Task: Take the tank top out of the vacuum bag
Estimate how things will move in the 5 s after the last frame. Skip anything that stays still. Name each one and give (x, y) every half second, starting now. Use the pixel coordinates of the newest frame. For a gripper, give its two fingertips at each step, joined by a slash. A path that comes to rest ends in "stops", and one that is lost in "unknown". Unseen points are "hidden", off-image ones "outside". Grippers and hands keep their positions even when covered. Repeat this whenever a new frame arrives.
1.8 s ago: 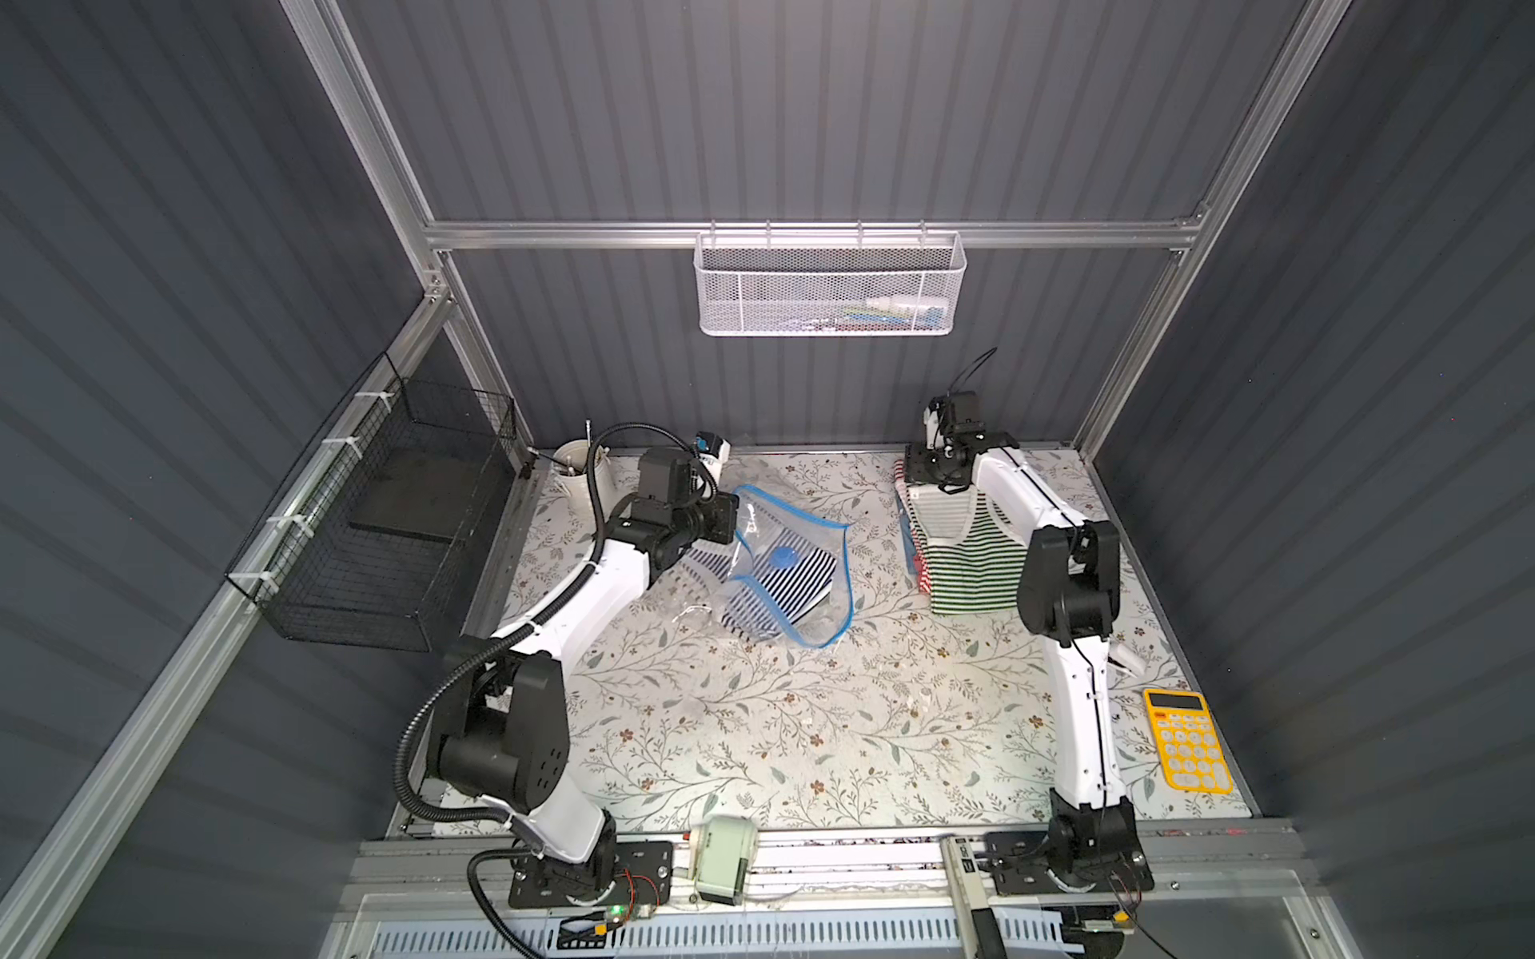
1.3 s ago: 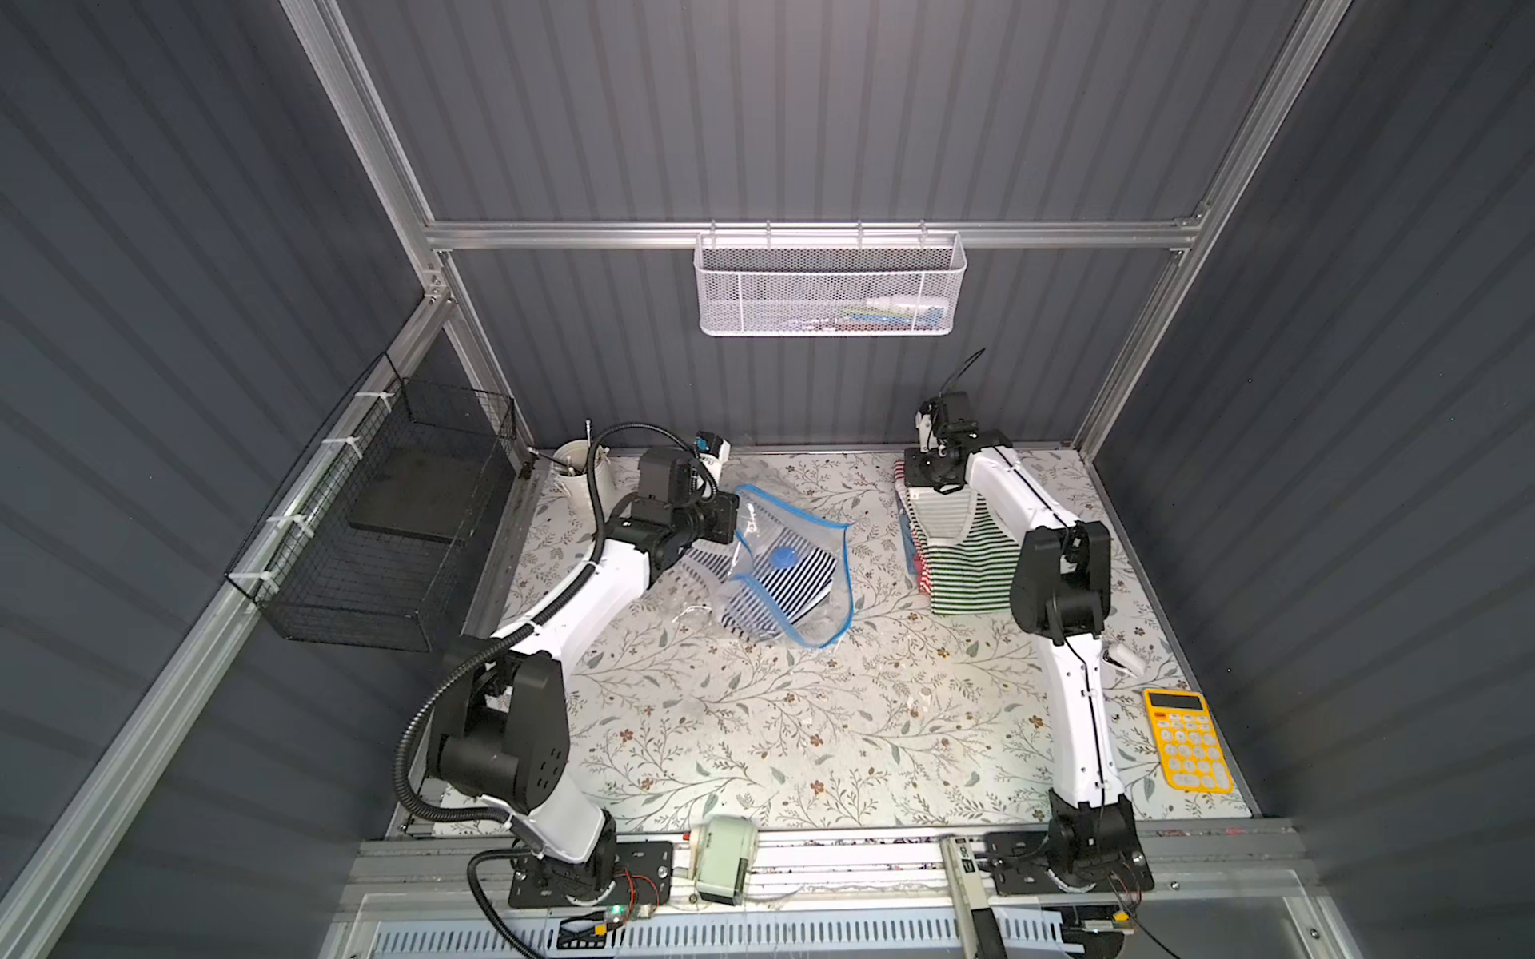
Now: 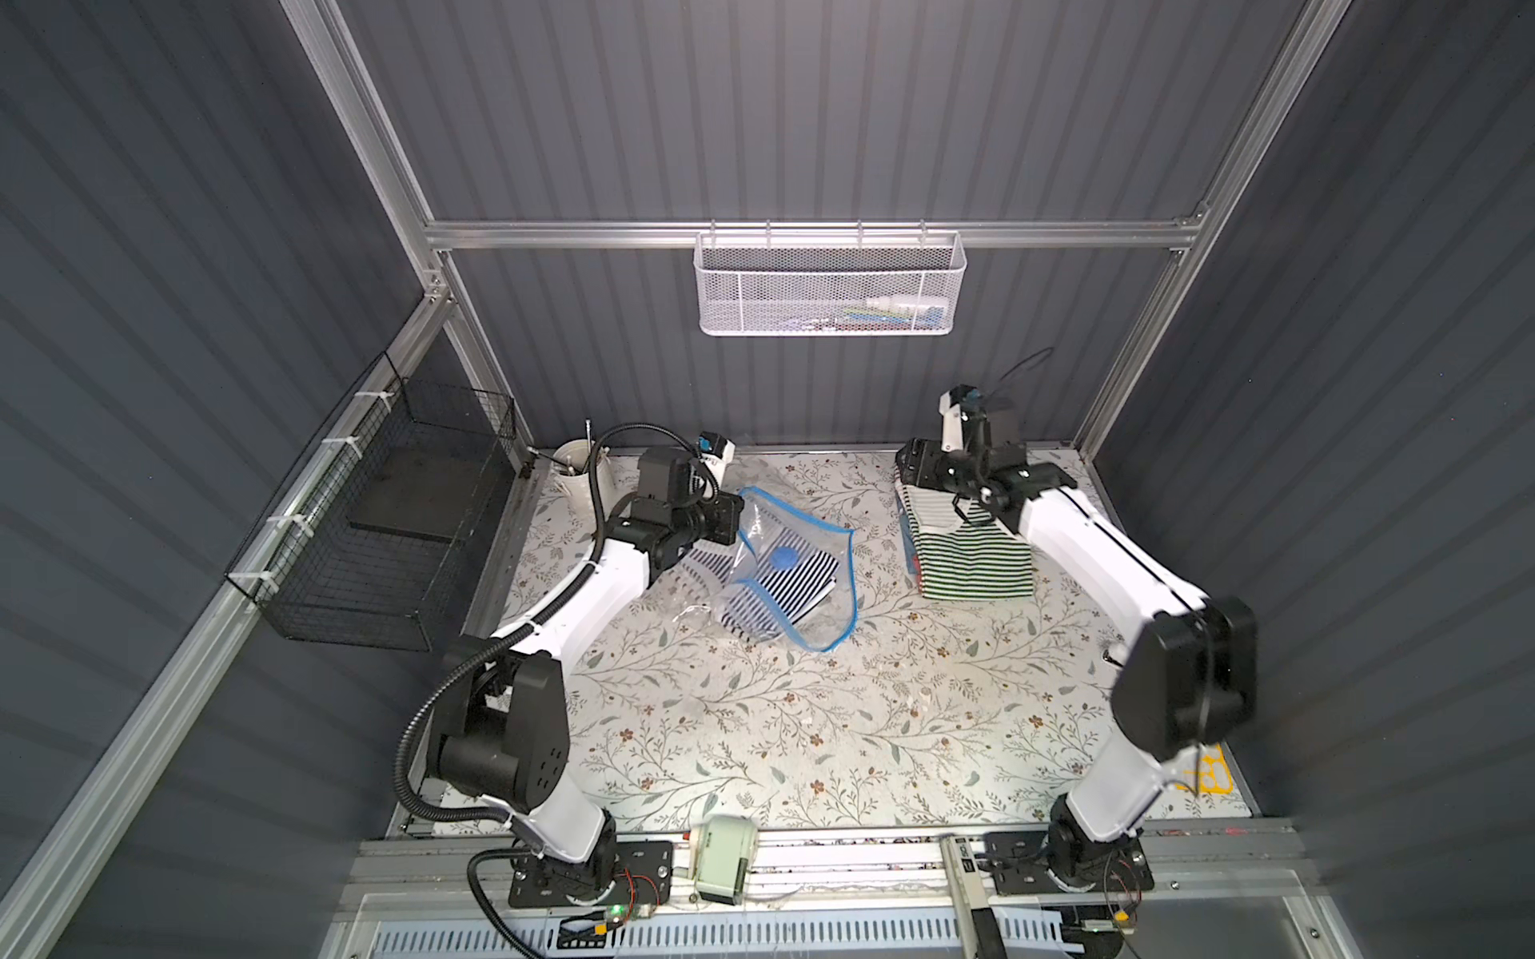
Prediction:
robot's left gripper: (741, 504)/(742, 504) (793, 517)/(794, 517) (810, 522)/(810, 522) stops
robot's right gripper: (896, 458)/(934, 464) (837, 554)/(865, 566) (825, 587)/(847, 600) (797, 613)/(816, 625) (784, 613)/(795, 626) (783, 609)/(793, 622) (780, 610)/(788, 620) (772, 606)/(778, 613) (772, 621)/(775, 624) (767, 593)/(768, 593) (791, 597)/(792, 598)

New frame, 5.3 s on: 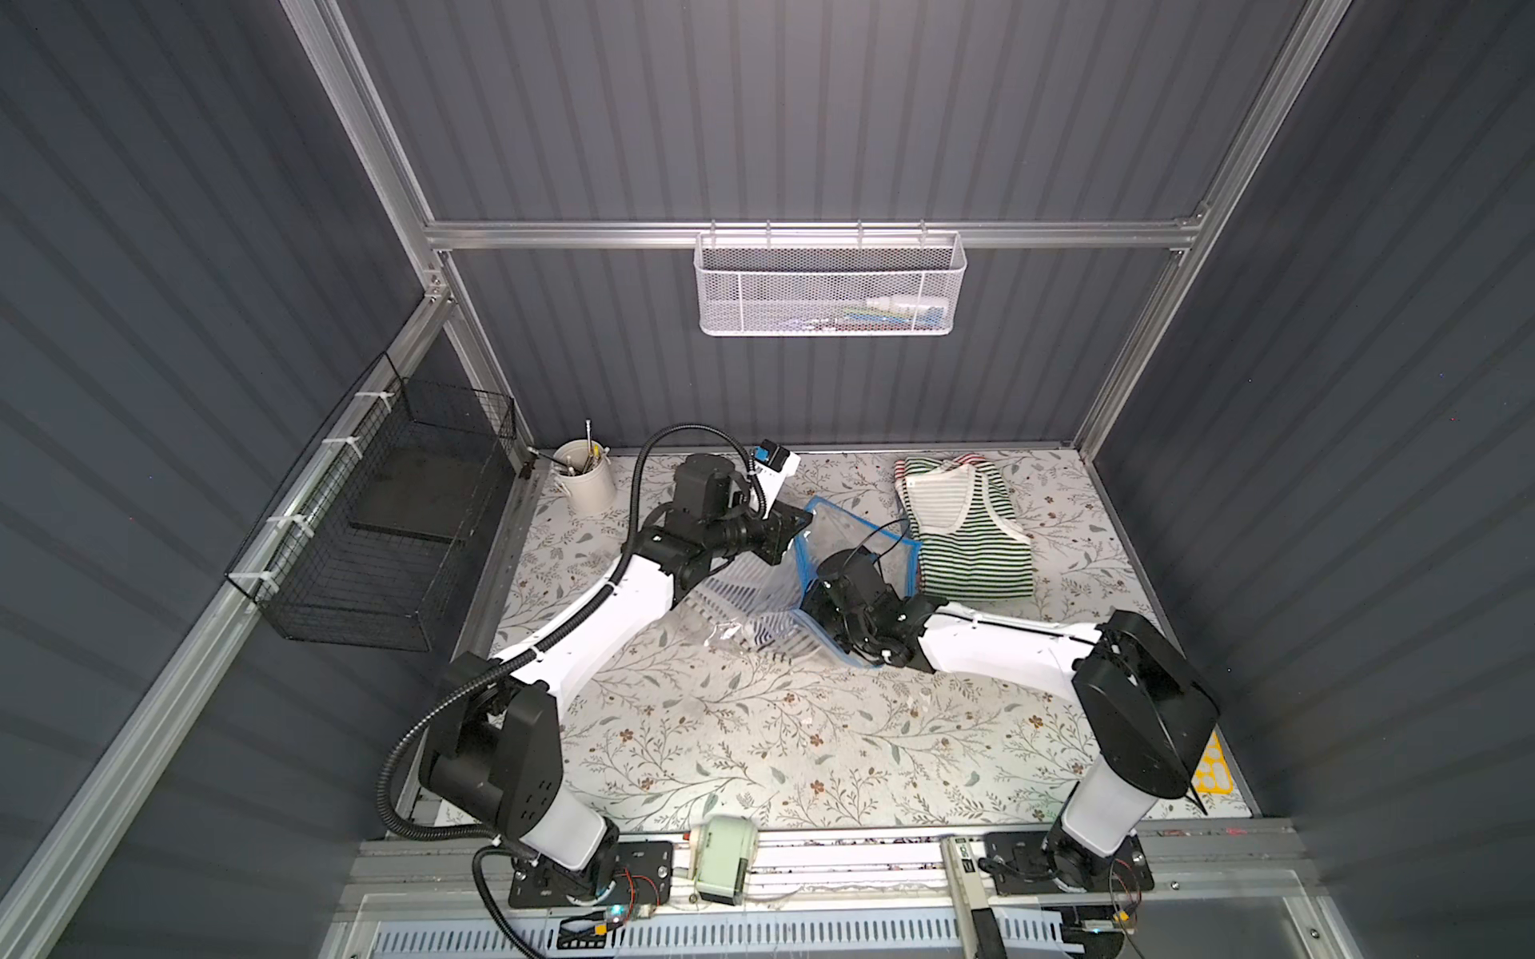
clear vacuum bag with blue trim: (796, 578) (796, 580) (793, 577) (790, 574) (787, 571) (787, 571) (787, 571) (784, 568) (776, 563) (768, 557) (764, 552)
navy and white striped tank top: (782, 597) (787, 607) (788, 601) (790, 595) (791, 590) (802, 588) (813, 586) (828, 573) (853, 540) (908, 516) (955, 508)
robot's left gripper: (810, 517)/(810, 517) (810, 517)/(810, 518) (810, 518)/(810, 518) (803, 513)/(804, 513) (791, 506)/(791, 506) (790, 506)/(790, 507) (784, 504)/(784, 505) (780, 503)/(780, 503) (773, 500)/(773, 500) (755, 493)/(755, 493) (748, 491)/(748, 491)
robot's right gripper: (791, 607)/(799, 614) (788, 618)/(807, 639) (785, 619)/(795, 632) (785, 603)/(786, 603) (795, 566)/(796, 567) (822, 550)/(823, 551) (849, 544)/(850, 545) (872, 523)/(873, 524) (905, 485)/(906, 486) (950, 446)/(951, 447) (986, 460)/(987, 461)

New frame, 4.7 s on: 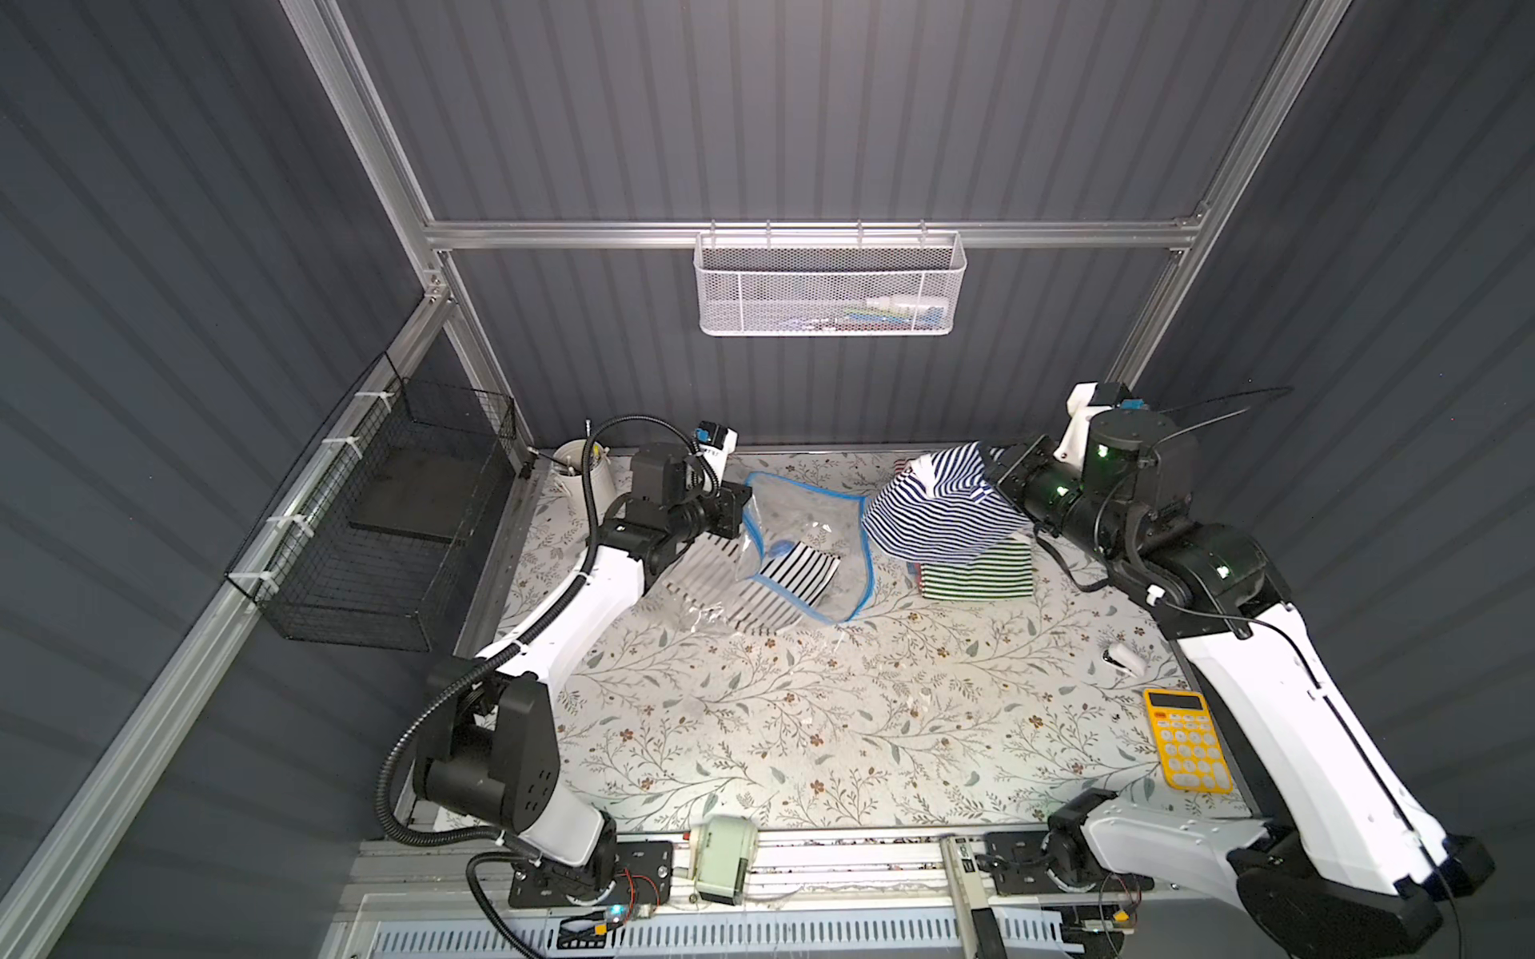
clear vacuum bag with blue trim: (765, 554) (763, 551) (763, 554) (765, 556) (768, 559) (774, 565) (778, 568) stops
navy and white striped tank top: (938, 508) (967, 508) (976, 463) (980, 447) (972, 430) (959, 415) (976, 405) (998, 400) (976, 415) (959, 433) (953, 456)
robot's left gripper: (749, 491)/(750, 491) (744, 490)/(744, 490) (740, 497)/(741, 497) (739, 500)/(740, 500) (739, 508)/(739, 508) (751, 515)/(751, 515) (759, 522)/(759, 522) (760, 533)/(760, 533) (766, 536)/(767, 536) stops
robot's right gripper: (982, 446)/(983, 447) (1003, 448)/(1004, 449) (1004, 409)/(1004, 409) (1002, 393)/(1003, 394) (993, 374)/(994, 374) (978, 357)/(980, 357) (1002, 355)/(1003, 355) (1036, 349)/(1038, 349) (998, 374)/(999, 374) (990, 399)/(991, 399) (993, 436)/(994, 436)

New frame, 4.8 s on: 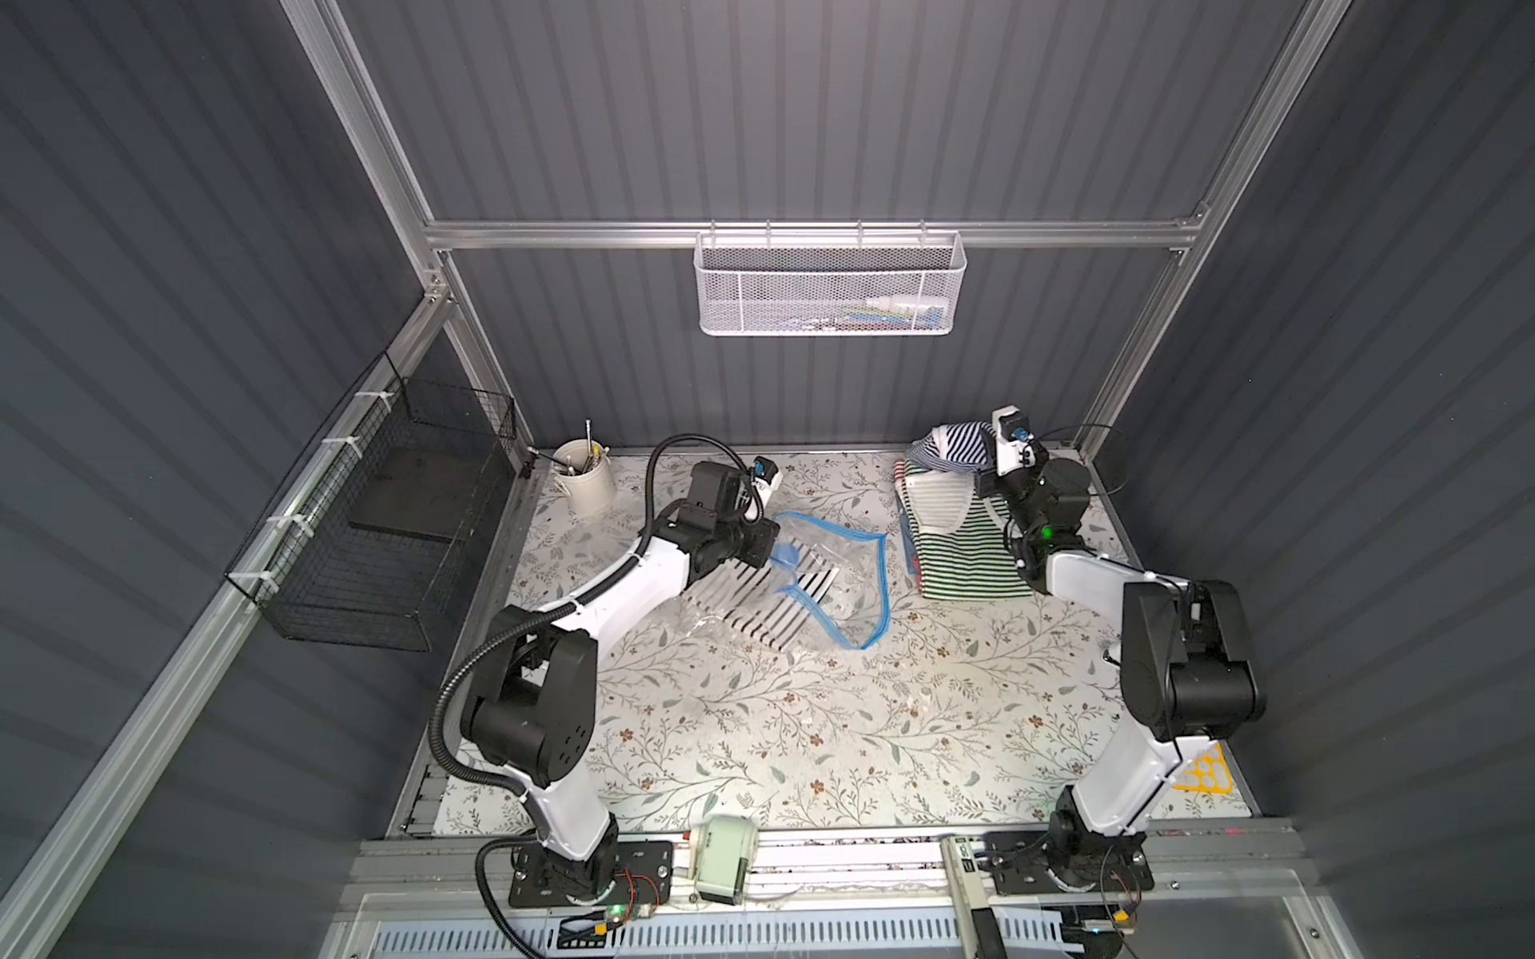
navy and white striped tank top: (952, 448) (954, 468) (955, 487) (957, 506) (962, 523) stops
robot's left gripper: (774, 532)/(774, 532) (774, 530)/(775, 530) (775, 527)/(775, 527) (774, 525)/(775, 525) (776, 526)/(776, 526) (778, 526)/(778, 527) (779, 527)/(779, 527) (784, 523)/(784, 523) (793, 523)/(794, 524) (803, 525)/(803, 525) (806, 522)/(806, 522)
robot's right gripper: (982, 430)/(983, 430) (991, 447)/(992, 447) (967, 498)/(969, 499) (945, 534)/(953, 540) (935, 576)/(944, 591) (948, 549)/(959, 564) (933, 587)/(940, 597) (943, 563)/(953, 575) (898, 574)/(923, 584) (838, 601)/(860, 616) (820, 600)/(841, 616)

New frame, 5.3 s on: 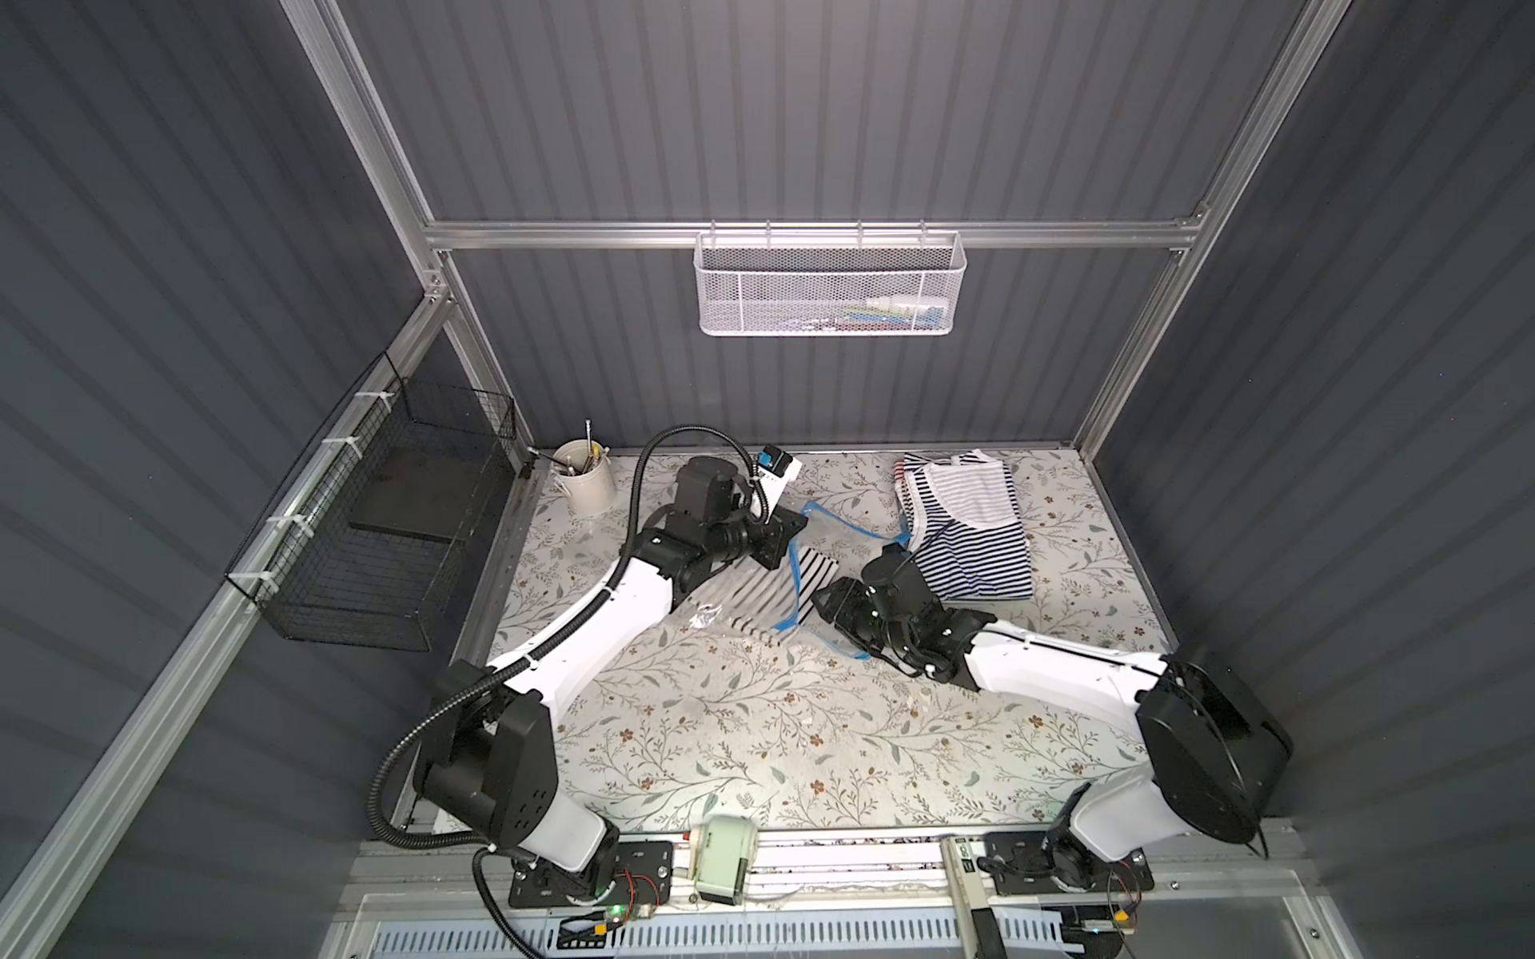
white tank top with black stripes: (770, 590) (770, 590) (767, 587) (764, 584) (763, 583) (770, 571) (792, 574) (817, 592) (834, 610) stops
robot's right gripper: (813, 596)/(833, 613) (794, 606)/(813, 624) (795, 609)/(811, 628) (786, 600)/(800, 616) (788, 608)/(789, 608) (782, 557)/(783, 558) (801, 539)/(802, 540) (872, 606)/(873, 607) (873, 611)/(887, 628) (857, 650)/(878, 677) (849, 644)/(866, 678)

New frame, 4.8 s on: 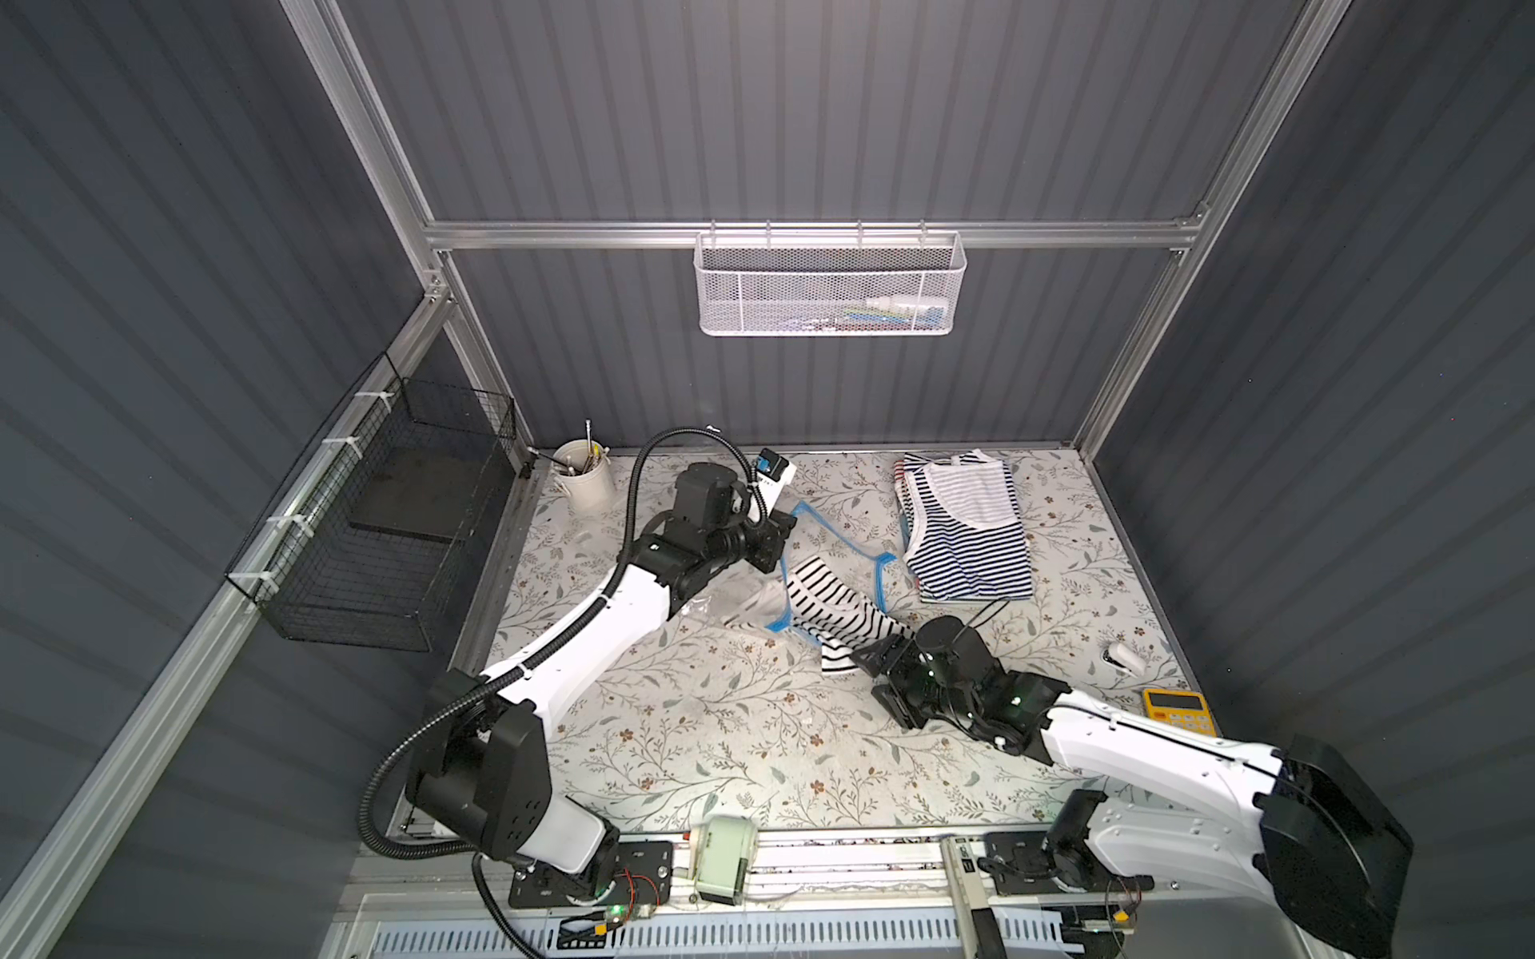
white tank top with black stripes: (837, 616) (835, 616) (832, 614) (835, 611) (837, 611) (849, 602) (894, 557) (954, 515) (964, 494) (966, 462) (966, 438)
robot's right gripper: (853, 656)/(873, 689) (860, 633)/(870, 660) (847, 648)/(847, 650) (852, 636)/(856, 647) (854, 643)/(855, 644) (891, 573)/(891, 574) (958, 499)/(958, 500) (1015, 465)/(1016, 467) (1018, 444)/(1018, 445) (1012, 408)/(1013, 409) (1005, 392)/(1005, 393)

